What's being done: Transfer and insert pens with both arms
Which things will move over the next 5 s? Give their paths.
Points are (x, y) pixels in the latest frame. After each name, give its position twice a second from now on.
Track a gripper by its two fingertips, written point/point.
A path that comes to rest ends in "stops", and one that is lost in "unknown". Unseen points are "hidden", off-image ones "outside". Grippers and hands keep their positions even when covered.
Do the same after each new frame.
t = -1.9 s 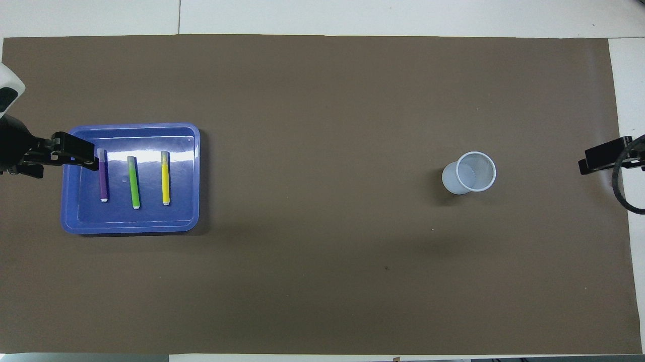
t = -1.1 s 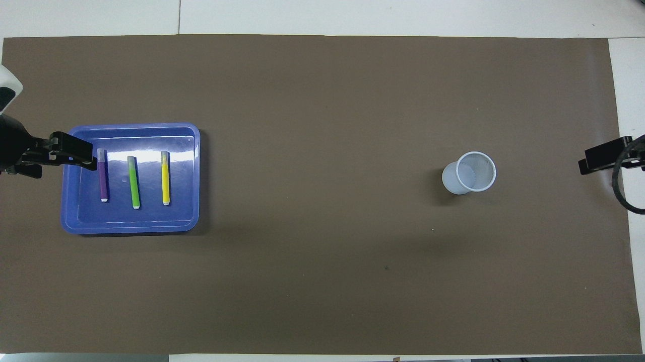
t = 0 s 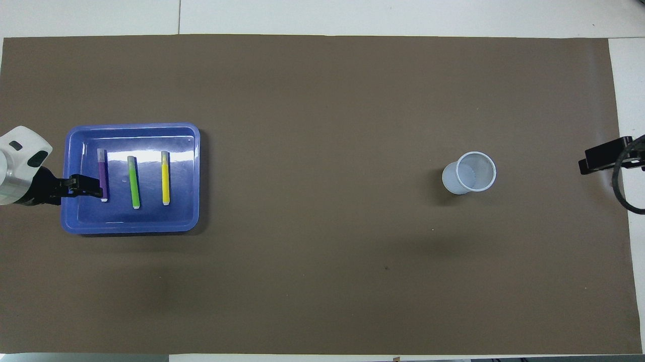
purple pen: (103, 175) (103, 175) (104, 175) (108, 175) (108, 174) (106, 170) (121, 165) (207, 172) (271, 189) (307, 196) (326, 199)
robot's left gripper: (97, 192)/(57, 200) (117, 179)/(82, 183) (122, 173)/(92, 174) (120, 172)/(98, 173) (113, 171)/(106, 171) (96, 165)/(89, 165) (122, 153)/(115, 157) (205, 165)/(201, 173) (272, 185)/(270, 193) (308, 196)/(307, 205) (319, 194)/(319, 202)
robot's right gripper: outside/(586, 167) outside/(586, 167) outside/(586, 167) outside/(586, 167) outside/(586, 167) (621, 164)/(567, 165) (528, 172)/(488, 171) (491, 204)/(460, 196) (477, 212)/(449, 199) (402, 217)/(366, 203) (386, 210)/(352, 196)

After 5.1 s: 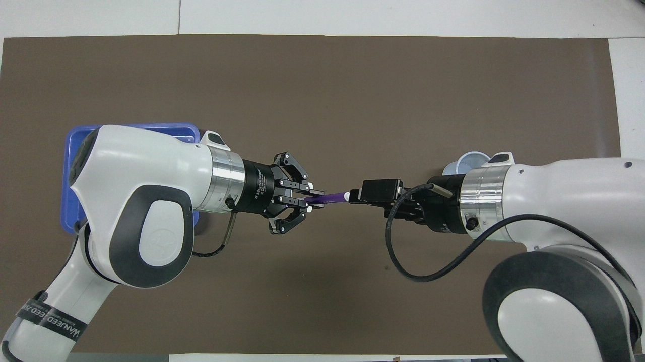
purple pen: (326, 199) (329, 199) (330, 199) (330, 198) (330, 198) (330, 198) (330, 198) (360, 192) (445, 168) (494, 155) (491, 168)
robot's left gripper: (319, 194)/(319, 203) (322, 194)/(322, 203) (322, 195)/(322, 203) (322, 194)/(322, 202) (323, 194)/(323, 202) (324, 193)/(324, 202) (324, 194)/(324, 203) (322, 177)/(321, 221) (296, 159)/(294, 208) (261, 159)/(251, 203) (176, 148)/(160, 187)
robot's right gripper: (386, 209)/(353, 196) (366, 204)/(337, 194) (360, 202)/(340, 195) (356, 201)/(341, 196) (354, 199)/(340, 194) (353, 198)/(340, 193) (349, 197)/(342, 194) (360, 191)/(354, 189) (472, 163)/(464, 164) (516, 147)/(508, 150) (510, 160)/(503, 164)

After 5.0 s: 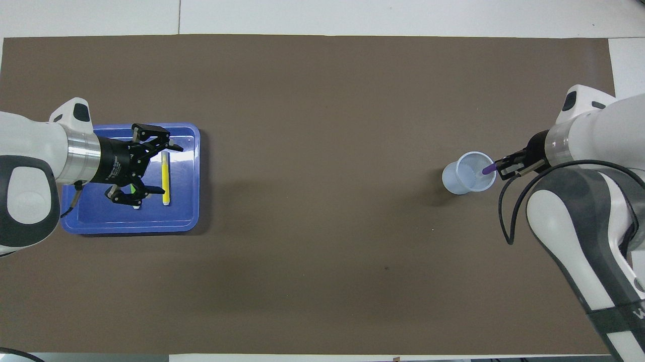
purple pen: (491, 168) (481, 175) (479, 176) (482, 177) (483, 178) hidden hidden hidden hidden hidden hidden
green pen: (133, 182) (133, 182) (133, 182) (133, 182) (133, 182) (133, 182) (132, 183) (137, 185) (176, 183) (223, 189) (252, 200)
robot's left gripper: (177, 148)/(162, 187) (138, 158)/(110, 182) (140, 160)/(106, 170) (145, 166)/(113, 172) (148, 172)/(121, 175) (138, 174)/(128, 175) (136, 175)/(130, 176) (138, 176)/(132, 178) (166, 174)/(161, 179) (224, 179)/(221, 187) (246, 195)/(244, 203)
robot's right gripper: (511, 160)/(504, 164) (499, 168)/(492, 171) (498, 168)/(491, 171) (513, 156)/(482, 171) (476, 148)/(442, 154) (407, 173)/(372, 164) (392, 174)/(360, 158) (381, 171)/(350, 152) (351, 171)/(319, 152) (317, 182)/(282, 165) (304, 194)/(267, 179)

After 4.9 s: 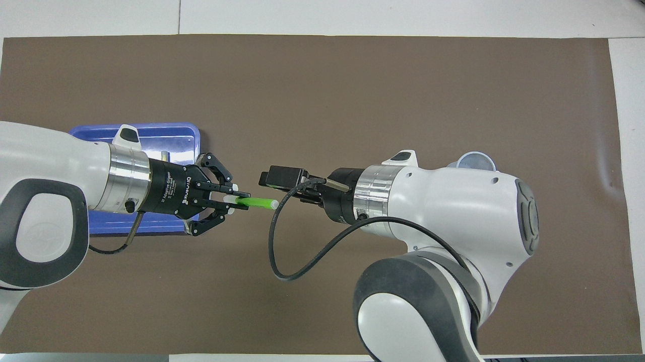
purple pen: hidden (483, 178) (483, 178) (483, 178) hidden hidden hidden (483, 178) (475, 176) (469, 176) (469, 176)
green pen: (251, 202) (257, 191) (261, 196) (263, 194) (269, 190) (312, 183) (413, 162) (470, 149) (476, 156) (477, 164) (477, 168)
robot's left gripper: (245, 195)/(244, 204) (251, 187)/(251, 195) (257, 190)/(257, 199) (257, 190)/(257, 199) (256, 189)/(256, 198) (246, 167)/(245, 213) (229, 173)/(214, 217) (211, 191)/(176, 213) (193, 187)/(155, 193) (186, 180)/(152, 185) (182, 178)/(156, 181)
robot's right gripper: (305, 193)/(268, 178) (294, 198)/(263, 188) (289, 197)/(266, 189) (285, 194)/(272, 189) (283, 192)/(276, 190) (324, 181)/(316, 179) (443, 151)/(436, 155) (485, 141)/(479, 147) (493, 142)/(487, 149) (492, 158)/(486, 164) (496, 157)/(486, 168)

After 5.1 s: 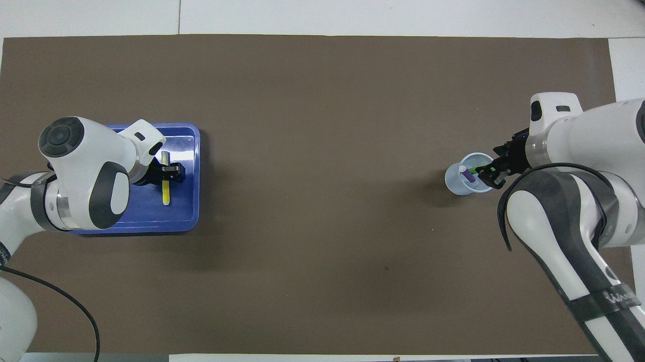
yellow pen: (165, 178) (167, 178) (162, 176) (165, 176) (188, 175) (211, 179) (234, 189) (238, 198) (238, 197) (254, 194) (370, 174)
robot's left gripper: (180, 177)/(158, 180) (171, 176)/(164, 177) (166, 173)/(159, 174) (168, 170)/(162, 173) (190, 168)/(186, 175) (215, 172)/(213, 181) (231, 184)/(230, 193) (237, 191)/(236, 200) (238, 192)/(238, 201) (240, 189)/(239, 205) (237, 171)/(232, 222)
robot's right gripper: (500, 152)/(485, 169) (462, 150)/(427, 164) (372, 169)/(337, 153) (347, 172)/(313, 149) (326, 174)/(295, 146) (289, 197)/(255, 172) (277, 203)/(246, 184) (273, 200)/(248, 186) (263, 194)/(256, 190) (265, 195)/(258, 191) (373, 168)/(366, 168)

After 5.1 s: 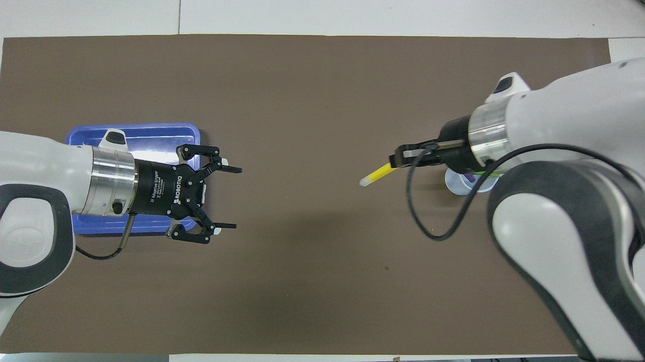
yellow pen: (383, 172) (466, 158) (481, 160) (486, 168) (488, 172) (476, 172) stops
robot's left gripper: (237, 171)/(232, 222) (233, 166)/(229, 216) (226, 159)/(223, 210) (204, 161)/(186, 205) (143, 167)/(102, 192) (102, 177)/(47, 179) (91, 175)/(37, 172) (95, 168)/(40, 168) stops
robot's right gripper: (396, 162)/(389, 162) (494, 144)/(487, 148) (510, 139)/(504, 144) (504, 154)/(498, 159) (505, 160)/(499, 164) (526, 147)/(498, 167) (563, 148)/(520, 167) (631, 160)/(573, 174) outside/(601, 187) outside/(593, 178) outside/(593, 176)

